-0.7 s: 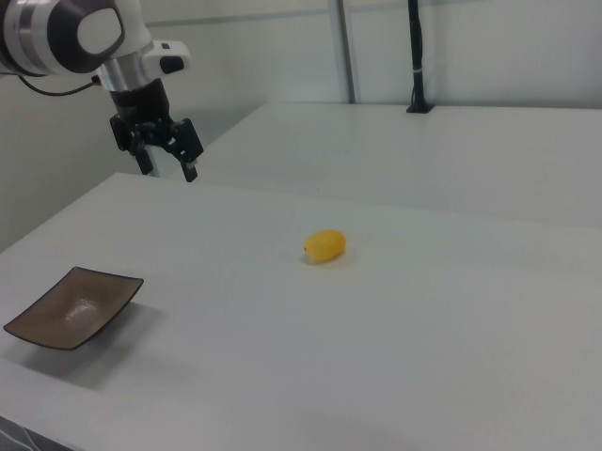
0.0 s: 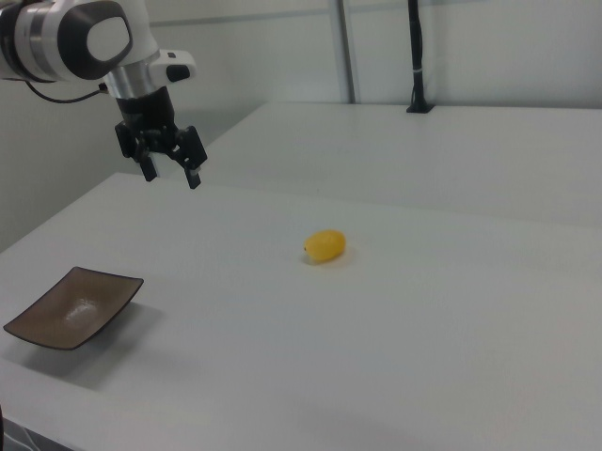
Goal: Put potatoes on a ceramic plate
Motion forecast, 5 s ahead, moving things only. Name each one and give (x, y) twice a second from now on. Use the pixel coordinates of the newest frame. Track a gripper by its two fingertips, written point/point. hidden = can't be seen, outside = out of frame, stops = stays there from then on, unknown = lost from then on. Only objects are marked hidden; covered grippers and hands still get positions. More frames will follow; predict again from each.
yellow potato: (325, 245) (325, 245) (325, 245) (325, 245) (325, 245) (325, 245) (325, 245) (325, 245) (326, 244) (326, 243) (316, 224)
gripper: (195, 186)/(155, 179) (197, 187)/(157, 181) (225, 178)/(195, 166) (258, 174)/(234, 158) (296, 171)/(274, 151) (323, 203)/(301, 185) (334, 225)/(312, 208) (335, 242)/(315, 227) (335, 253)/(315, 239) (330, 255)/(316, 246) (330, 245)/(317, 236)

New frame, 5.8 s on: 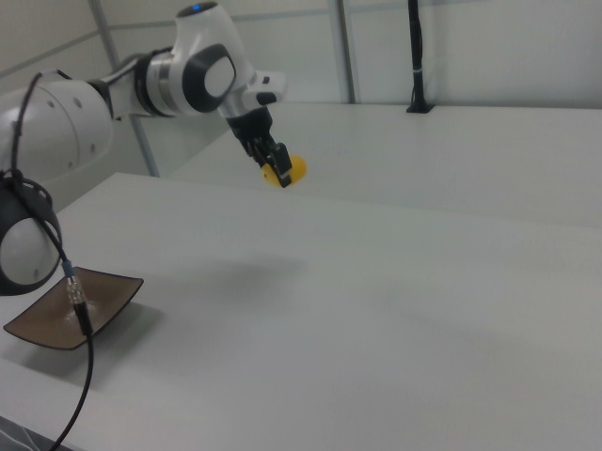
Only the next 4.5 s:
yellow potato: (284, 171) (224, 173) (175, 199) (130, 233) (87, 265) (82, 291) (77, 312) stops
gripper: (288, 186)/(272, 176) (230, 182)/(210, 175) (169, 206)/(146, 200) (110, 249)/(84, 246) (94, 276)/(72, 270) (81, 302)/(61, 296) (87, 309)/(57, 301) (99, 258)/(71, 248) (151, 195)/(126, 181) (203, 181)/(164, 172)

